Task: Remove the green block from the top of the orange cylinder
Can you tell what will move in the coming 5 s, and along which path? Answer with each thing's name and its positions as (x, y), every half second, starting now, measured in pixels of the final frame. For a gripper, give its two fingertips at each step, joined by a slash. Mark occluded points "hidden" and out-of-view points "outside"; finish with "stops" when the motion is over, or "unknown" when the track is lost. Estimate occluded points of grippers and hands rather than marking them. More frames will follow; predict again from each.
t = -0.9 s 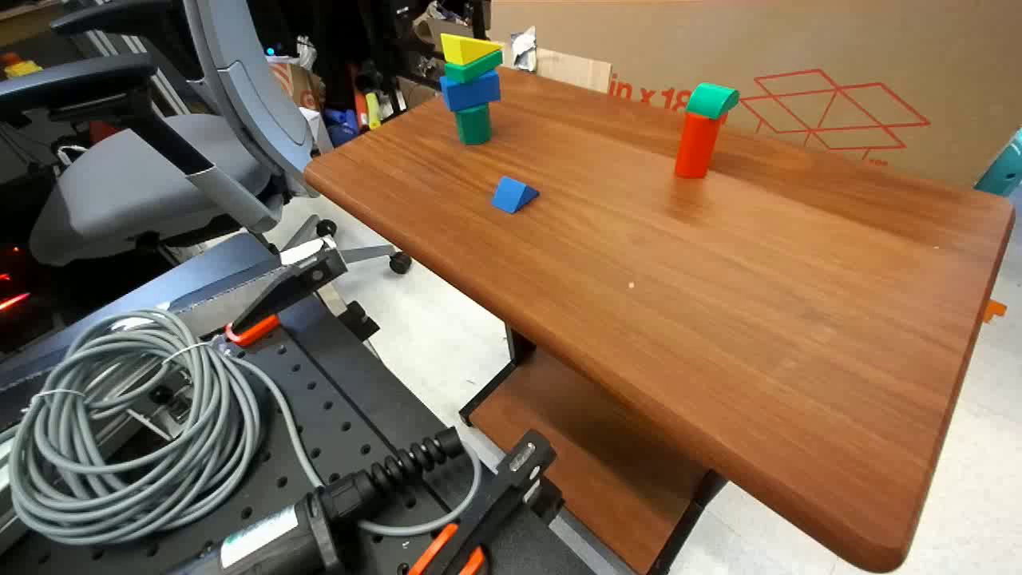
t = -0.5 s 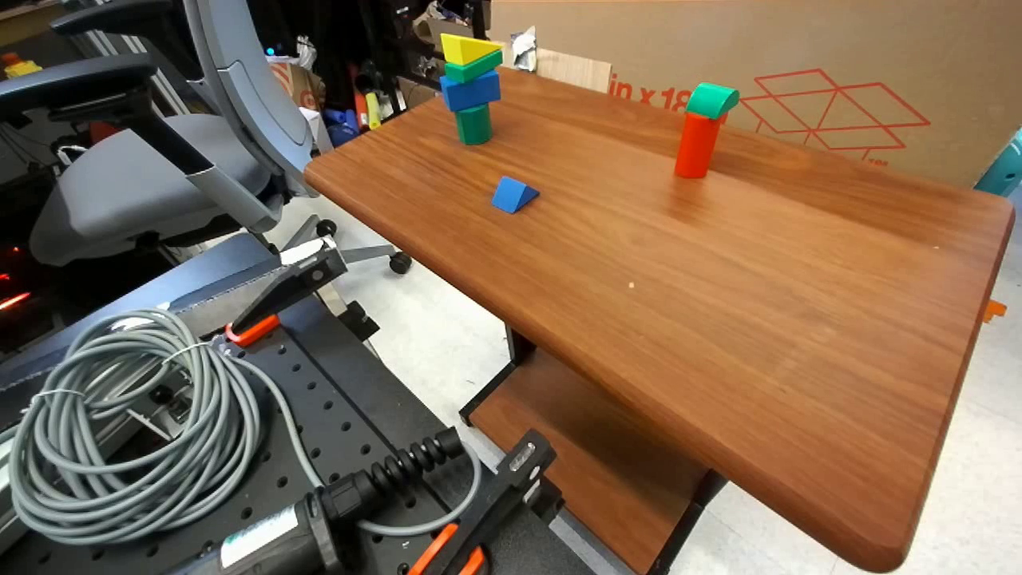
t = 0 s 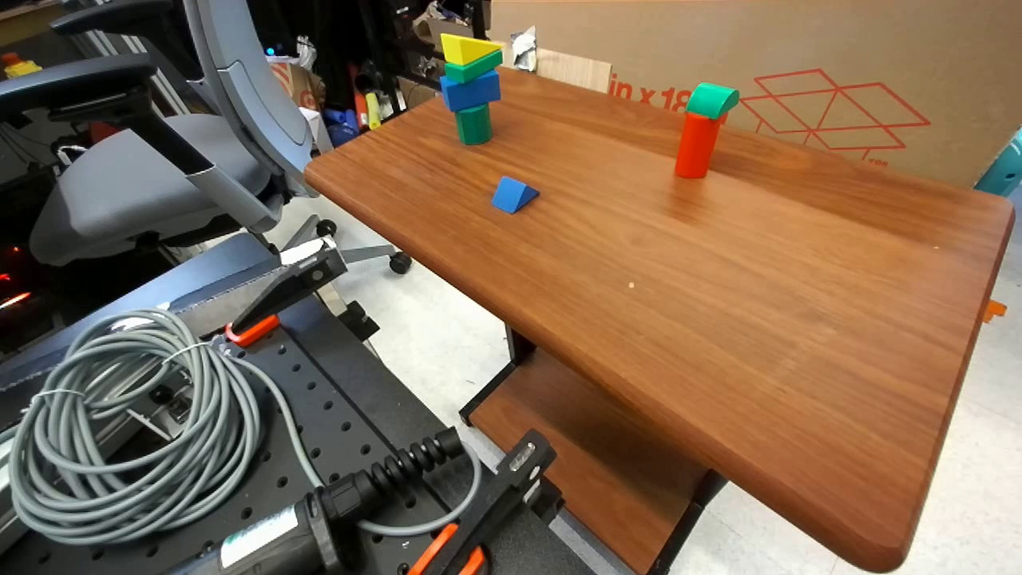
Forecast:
black robot gripper: outside outside outside outside outside outside (683, 0)/(811, 8) (678, 31)/(804, 47) (672, 64)/(788, 85) (684, 87)/(755, 100) (699, 83)/(743, 91)

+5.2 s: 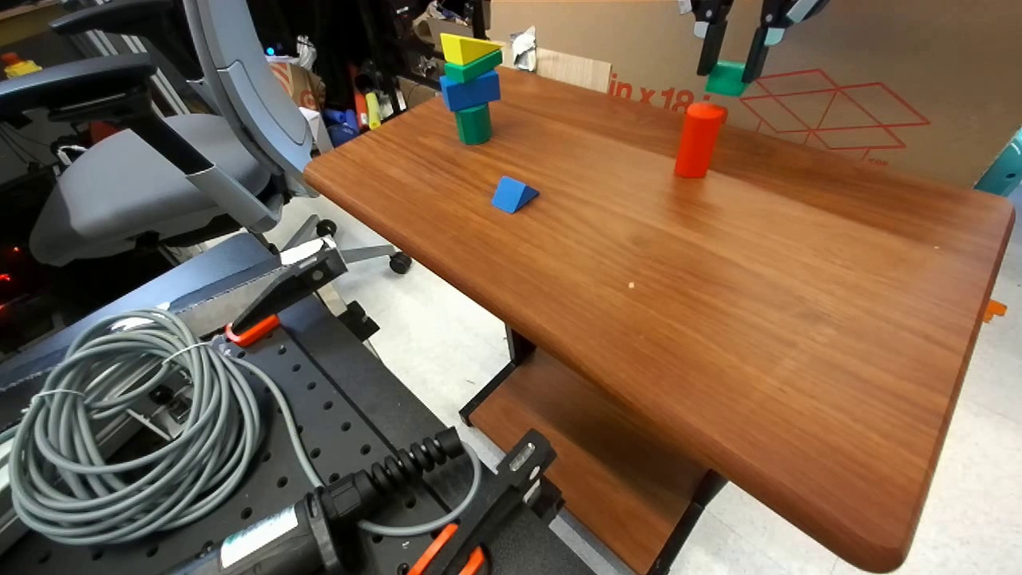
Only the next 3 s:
green half-cylinder block: (727, 78) (818, 60) (865, 128) (853, 188) (853, 200) stops
black robot gripper: (703, 73)/(749, 81) (785, 54)/(843, 62) (833, 119)/(894, 135) (824, 175)/(876, 194) (827, 187)/(874, 206) outside outside

